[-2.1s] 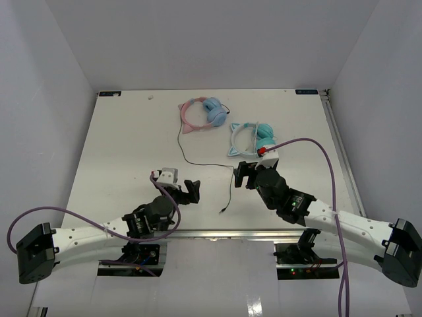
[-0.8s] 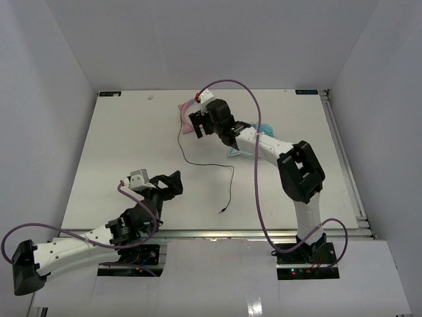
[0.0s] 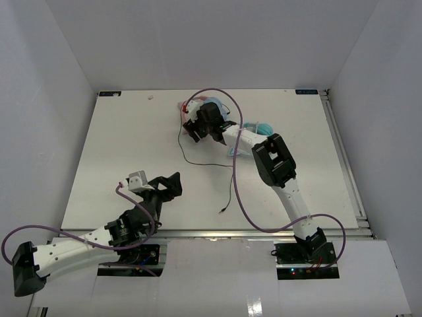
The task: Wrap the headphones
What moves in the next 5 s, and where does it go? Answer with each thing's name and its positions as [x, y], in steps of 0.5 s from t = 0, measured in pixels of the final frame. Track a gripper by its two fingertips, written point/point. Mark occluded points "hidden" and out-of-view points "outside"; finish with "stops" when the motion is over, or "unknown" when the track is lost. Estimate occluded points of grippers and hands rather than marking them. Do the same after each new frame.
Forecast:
pink and blue cat-ear headphones: [202, 114] [202, 115] [204, 116] [206, 114] [202, 114] [206, 133] [210, 154] [213, 159] [216, 163] [222, 166] [224, 169]
black audio cable: [203, 162] [202, 162] [204, 162] [203, 160] [199, 162] [198, 167] [197, 171] [201, 176] [205, 178] [208, 180] [210, 181]
robot's left gripper: [159, 177]/[178, 173] [159, 177]/[178, 172] [159, 177]/[178, 172] [158, 176]/[177, 172] [156, 177]/[173, 172] [156, 177]/[173, 172] [159, 173]/[179, 169] [177, 141]/[199, 153] [169, 143]/[191, 162] [194, 136]/[211, 156] [203, 137]/[211, 147]
robot's right gripper: [190, 135]/[199, 125] [193, 134]/[200, 125] [197, 132]/[201, 126] [198, 136]/[199, 134] [192, 125]/[192, 124] [194, 135]/[194, 135] [199, 151]/[200, 152] [209, 160]/[209, 160] [218, 161]/[217, 161] [222, 165]/[221, 165] [221, 168]/[221, 168]

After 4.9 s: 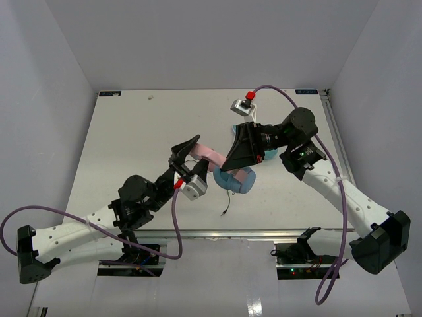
pink and blue cat-ear headphones: [224, 168] [224, 172] [223, 176] [217, 175] [207, 152] [197, 110] [185, 99] [182, 109] [183, 120] [197, 171] [200, 187]
black audio cable: [209, 180] [211, 183] [217, 187] [218, 188] [219, 180] [215, 167] [220, 165] [220, 169] [220, 175] [230, 191] [231, 190]
robot's left gripper: [201, 136]/[214, 150] [206, 141]/[210, 145] [205, 145]/[208, 148] [194, 155]/[197, 157] [176, 143]/[179, 143] [166, 109]/[170, 109] [153, 93]/[157, 93] [152, 105]/[155, 104] [157, 112]/[160, 112] [185, 153]/[187, 156] [196, 177]/[197, 180]
robot's right gripper: [221, 168]/[221, 168] [221, 169]/[221, 169] [221, 166]/[218, 166] [221, 128]/[224, 128] [251, 140]/[265, 139] [239, 165]/[249, 155] [215, 185]/[221, 170] [204, 179]/[209, 165] [205, 172]/[205, 172] [216, 165]/[216, 165] [211, 150]/[211, 150]

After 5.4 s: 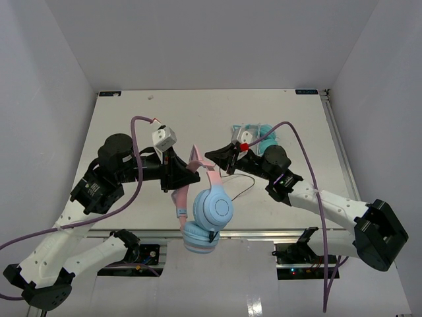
pink and blue cat-ear headphones: [202, 199] [208, 194] [214, 190] [206, 176] [202, 169] [200, 165] [198, 162] [200, 158] [204, 154] [207, 151] [204, 159]
black audio cable: [232, 189] [234, 181] [236, 172] [241, 173] [242, 179] [243, 183] [241, 187] [233, 190] [226, 191] [220, 190] [218, 182]
robot's left gripper: [200, 175]/[201, 178] [202, 174]/[203, 177] [201, 173]/[203, 175] [184, 163]/[187, 164] [174, 156]/[177, 157] [173, 155]/[176, 156] [172, 152]/[175, 153] [172, 152]/[175, 153] [179, 150]/[182, 150] [178, 149]/[181, 148] [173, 155]/[177, 155]
robot's right gripper: [205, 154]/[205, 154] [202, 152]/[202, 152] [218, 125]/[218, 125] [220, 141]/[220, 141] [217, 149]/[217, 149] [220, 159]/[220, 159] [213, 167]/[213, 167] [202, 173]/[202, 173] [188, 175]/[188, 175] [200, 191]/[200, 191] [206, 165]/[206, 165]

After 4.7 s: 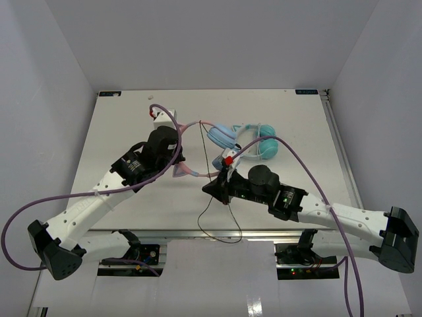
pink and blue cat-ear headphones: [207, 149] [201, 165] [201, 167] [203, 170] [205, 164] [203, 152] [204, 145] [199, 142] [196, 137] stops
black audio cable: [216, 190] [219, 178] [223, 173] [231, 171] [231, 177] [226, 182] [226, 184] [223, 180] [213, 174] [210, 173] [209, 173]
robot's left gripper: [177, 147]/[180, 147] [173, 158]/[176, 158] [176, 156]/[179, 157] [180, 159]/[183, 160] [180, 155]/[183, 156] [176, 148]/[180, 148] [175, 143]/[178, 143] [173, 144]/[176, 143] [172, 139]/[175, 139] stops
robot's right gripper: [202, 189]/[202, 189] [213, 148]/[213, 148] [221, 139]/[221, 139] [233, 127]/[233, 127] [223, 138]/[223, 138] [211, 167]/[211, 167] [215, 185]/[215, 185] [212, 185]/[212, 185] [207, 197]/[208, 195] [199, 201]/[203, 194] [192, 203]/[196, 197]

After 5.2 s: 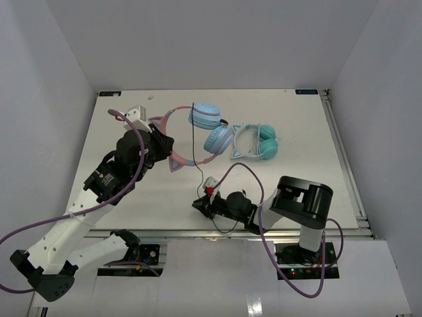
pink and blue cat-ear headphones: [193, 136] [188, 129] [188, 141] [191, 162] [192, 177] [200, 174] [199, 166] [197, 162] [198, 161] [200, 159] [202, 156]
black audio cable: [208, 173] [211, 172] [211, 177] [211, 184] [215, 181] [216, 171] [221, 165] [220, 170] [217, 175] [215, 169] [213, 165]
robot's left gripper: [169, 139]/[172, 138] [158, 134]/[162, 133] [155, 131]/[158, 130] [167, 147]/[170, 148] [171, 161]/[174, 164] [185, 159]/[187, 161] [174, 149]/[177, 151] [170, 148]/[173, 149] [173, 153]/[176, 154] stops
robot's right gripper: [192, 204]/[193, 202] [207, 217]/[207, 217] [214, 215]/[214, 215] [215, 189]/[215, 189] [228, 137]/[228, 137] [220, 129]/[220, 129] [222, 144]/[222, 144] [213, 160]/[213, 160] [205, 173]/[205, 173] [203, 185]/[203, 185] [205, 189]/[205, 189]

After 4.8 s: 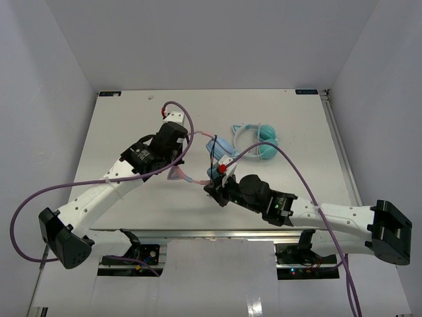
pink and blue cat-ear headphones: [201, 157] [203, 152] [205, 150] [205, 150] [206, 157] [207, 169] [206, 179] [207, 177] [211, 176] [213, 174] [214, 174]
black audio cable: [213, 165] [214, 165] [213, 162] [212, 158] [215, 165] [219, 178] [220, 187] [220, 185] [221, 185] [222, 183] [224, 182]
robot's left gripper: [174, 153]/[177, 153] [173, 152]/[176, 152] [174, 151]/[177, 150] [175, 151]/[178, 151] [174, 150]/[178, 150] [175, 152]/[178, 152] [186, 162]/[188, 164] [189, 154]/[191, 156] [192, 153]/[193, 156] [193, 146]/[194, 149] [196, 143]/[198, 146]
robot's right gripper: [204, 188]/[204, 188] [208, 193]/[208, 193] [206, 196]/[207, 194] [203, 197]/[205, 195] [205, 196]/[205, 196] [220, 191]/[220, 191] [228, 171]/[228, 171] [234, 177]/[234, 177] [240, 179]/[240, 179] [237, 171]/[237, 171] [235, 173]/[235, 173]

